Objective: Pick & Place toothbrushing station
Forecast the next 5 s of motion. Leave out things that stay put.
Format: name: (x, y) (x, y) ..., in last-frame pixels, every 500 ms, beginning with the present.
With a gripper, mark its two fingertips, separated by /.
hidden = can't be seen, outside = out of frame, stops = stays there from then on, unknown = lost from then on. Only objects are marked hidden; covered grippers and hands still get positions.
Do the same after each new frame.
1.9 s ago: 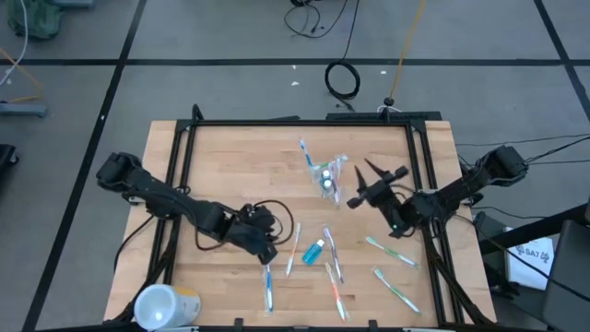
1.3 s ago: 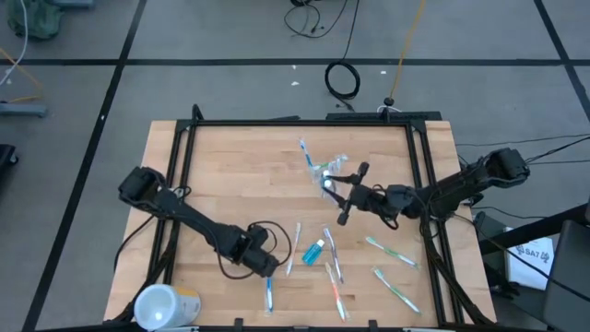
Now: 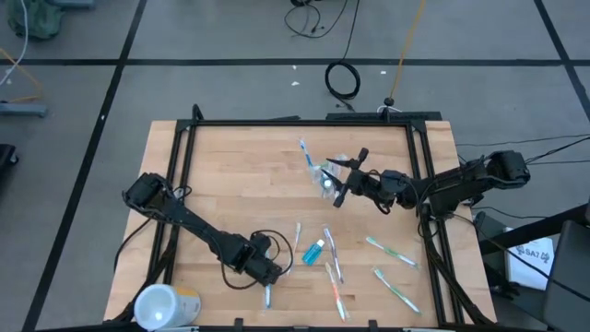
blue and white toothbrush: (268, 286) (269, 279) (270, 272) (265, 257) (269, 235) (291, 207) (305, 186) (312, 170) (318, 155) stops
robot's left gripper: (256, 258)/(263, 262) (265, 246)/(273, 249) (261, 245)/(268, 249) (263, 244)/(265, 245) (276, 230)/(276, 230) (303, 203)/(303, 203) (312, 173)/(312, 173) (329, 149)/(329, 149) (330, 144)/(330, 144) (327, 149)/(327, 149) (324, 154)/(325, 156)
robot's right gripper: (322, 168)/(327, 159) (318, 180)/(321, 170) (318, 180)/(321, 170) (318, 180)/(321, 170) (318, 180)/(321, 170) (319, 190)/(321, 181) (342, 199)/(344, 191) (346, 199)/(348, 192) stops

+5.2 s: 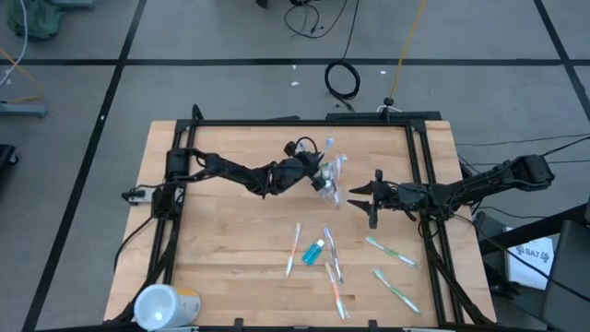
robot's left gripper: (321, 153)/(324, 156) (318, 157)/(324, 167) (316, 213)/(317, 225) (324, 222)/(325, 231) (319, 227)/(321, 236) (320, 232)/(324, 245) (317, 233)/(318, 244) (308, 226)/(303, 238) (302, 235)/(295, 245) (307, 236)/(299, 246) (304, 240)/(300, 246)
robot's right gripper: (348, 200)/(349, 192) (347, 198)/(349, 190) (347, 191)/(349, 183) stops

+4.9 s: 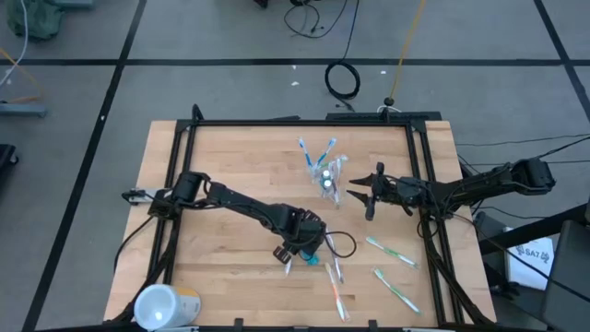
small blue mouthwash bottle: (308, 252) (308, 250) hidden hidden hidden hidden hidden hidden hidden hidden (344, 180)
robot's left gripper: (305, 239)/(299, 246) (303, 231)/(298, 236) (309, 187)/(304, 188) (309, 156)/(304, 157) (317, 163)/(312, 164) (317, 162)/(312, 163) (318, 157)/(313, 158) (324, 167)/(319, 167) (331, 165)/(326, 164) (333, 169)/(327, 168) (345, 172)/(340, 171)

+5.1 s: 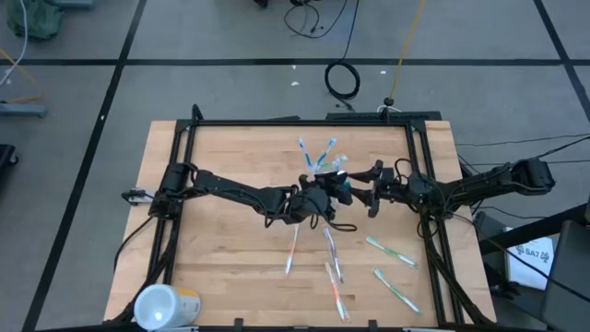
small blue mouthwash bottle: (344, 180) (349, 180) (352, 181) (352, 181) (352, 180) (352, 180) (352, 182) stops
robot's left gripper: (346, 173)/(341, 172) (350, 172)/(345, 171) (351, 172)/(346, 171) (351, 172)/(345, 173) (346, 167)/(339, 169) (332, 154)/(329, 162) (317, 158)/(317, 170) (339, 180)/(338, 191) (345, 179)/(345, 191) (346, 177)/(346, 189) (349, 174)/(349, 192)
robot's right gripper: (347, 187)/(349, 176) (346, 191)/(347, 182) (346, 185)/(347, 180) (346, 185)/(347, 180) (346, 184)/(347, 180) (346, 186)/(347, 181) (346, 186)/(347, 181) (346, 193)/(346, 188) stops

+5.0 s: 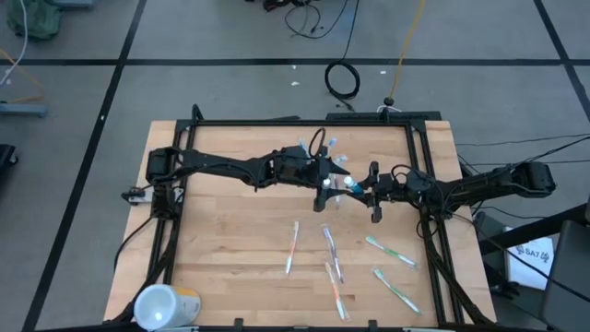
small blue mouthwash bottle: (354, 186) (354, 186) (354, 186) (342, 181) (315, 167) (319, 172) (321, 175) (322, 176) stops
robot's left gripper: (349, 174)/(349, 192) (351, 176)/(351, 190) (351, 180)/(351, 187) (346, 175)/(346, 181) (313, 160)/(315, 166) (319, 161)/(322, 166) (320, 166)/(324, 171) (323, 163)/(326, 168) (324, 174)/(328, 179) stops

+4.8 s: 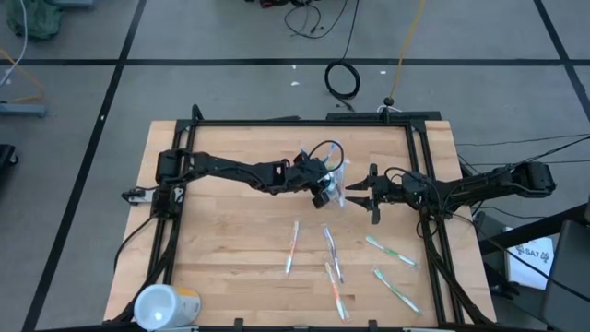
green and white toothbrush: (393, 253) (393, 253) (393, 253) (392, 253) (391, 253) (390, 253) (377, 234) (345, 188) (343, 179) stops
robot's left gripper: (327, 175)/(330, 180) (325, 171)/(330, 182) (297, 160)/(301, 170) (281, 168)/(284, 178) (280, 165)/(283, 174) (282, 170)/(284, 180) (284, 169)/(286, 179) (286, 169)/(288, 179) (286, 169)/(288, 179) (286, 169)/(288, 179) (290, 194)/(292, 203)
robot's right gripper: (346, 197)/(346, 188) (346, 196)/(346, 188) (342, 204)/(341, 195) (333, 221)/(334, 212) (374, 246)/(377, 239) (377, 241)/(381, 235) (367, 241)/(367, 241) (337, 180)/(338, 180) (344, 172)/(344, 172) (342, 186)/(344, 182) (345, 180)/(351, 171)

